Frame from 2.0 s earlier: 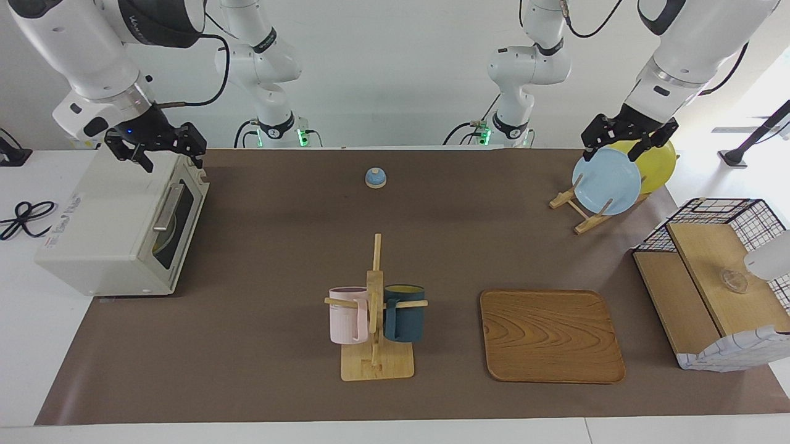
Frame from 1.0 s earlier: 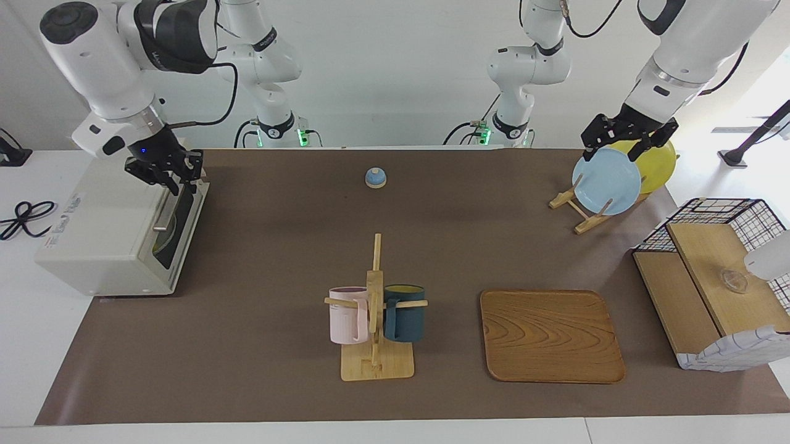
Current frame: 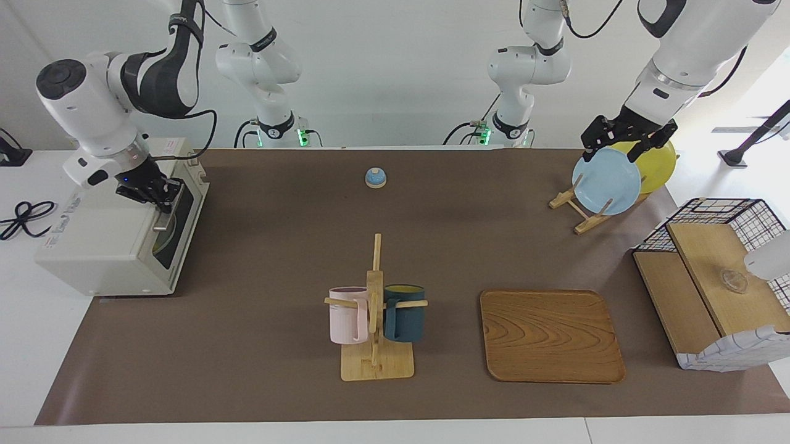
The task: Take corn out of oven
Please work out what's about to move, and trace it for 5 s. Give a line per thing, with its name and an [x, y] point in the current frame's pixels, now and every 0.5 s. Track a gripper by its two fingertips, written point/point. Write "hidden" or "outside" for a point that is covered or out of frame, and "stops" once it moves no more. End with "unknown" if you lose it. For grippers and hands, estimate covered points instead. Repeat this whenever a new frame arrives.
toaster oven door: [178, 227] [178, 227] [193, 230] [210, 238] [216, 243] stops
light green plate: hidden hidden [155, 231] [164, 234] [170, 235] stops
yellow corn cob: hidden hidden [153, 231] [164, 231] [171, 231] stops
robot's right gripper: [166, 209]/[167, 209] [167, 211]/[168, 211] [211, 224]/[211, 224] [240, 248]/[240, 248] [249, 262]/[249, 262] [232, 236]/[242, 235] [212, 228]/[223, 228] [208, 228]/[222, 227] [202, 227]/[220, 227] stops

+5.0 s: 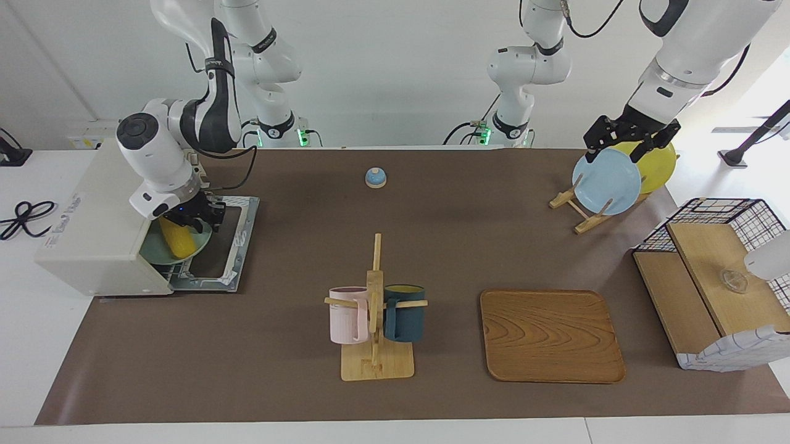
toaster oven door: [216, 243] [216, 243] [216, 243] [216, 243] [216, 243] [216, 243] [216, 243] [216, 243] [216, 243] [215, 242] [195, 231]
light green plate: [176, 236] [175, 236] [208, 245] [308, 241] [375, 240] [391, 242] stops
yellow corn cob: [174, 232] [172, 232] [203, 240] [301, 239] [366, 238] [386, 240] stops
robot's left gripper: [592, 160]/[634, 159] [592, 160]/[634, 159] [592, 160]/[634, 159] [592, 160]/[634, 159] [593, 161]/[634, 160] [591, 165]/[632, 164] [584, 168]/[625, 167] [501, 183]/[540, 190] [403, 209]/[438, 217] [372, 237]/[404, 243] [375, 243]/[402, 248]
robot's right gripper: [201, 231]/[215, 230] [207, 230]/[209, 230] [242, 227]/[243, 226] [343, 226]/[344, 226] [413, 237]/[414, 237] [418, 236]/[427, 237] [364, 240]/[364, 240] [296, 252]/[296, 252] [258, 251]/[258, 251] [250, 252]/[250, 252] [217, 221]/[217, 221]

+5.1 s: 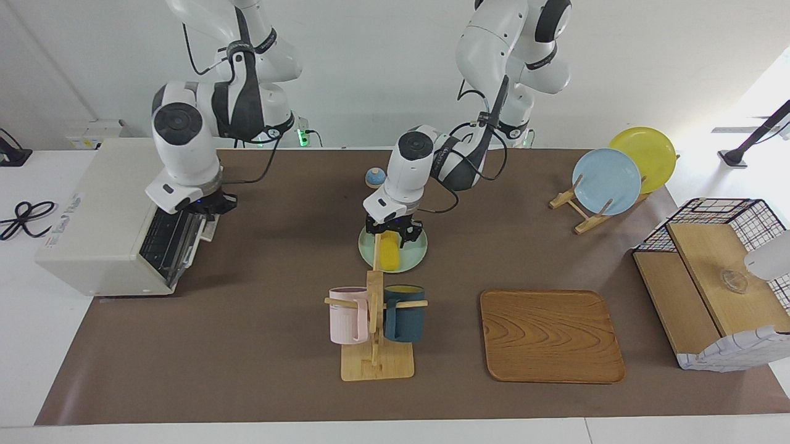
yellow corn cob: [389, 243] [389, 243] [465, 268] [539, 295] [553, 329] stops
robot's left gripper: [376, 243]/[400, 248] [379, 245]/[397, 247] [443, 258]/[463, 258] [530, 299]/[551, 299] [546, 336]/[565, 336] [543, 339]/[563, 339] [543, 331]/[579, 332] [568, 277]/[609, 278] [599, 184]/[643, 183] [592, 143]/[634, 142] [581, 159]/[623, 159]
robot's right gripper: [209, 217]/[209, 217] [168, 200]/[168, 200] [180, 169]/[185, 168] [211, 174]/[212, 174] [205, 176]/[220, 175] [181, 174]/[224, 169] [174, 174]/[218, 170] stops

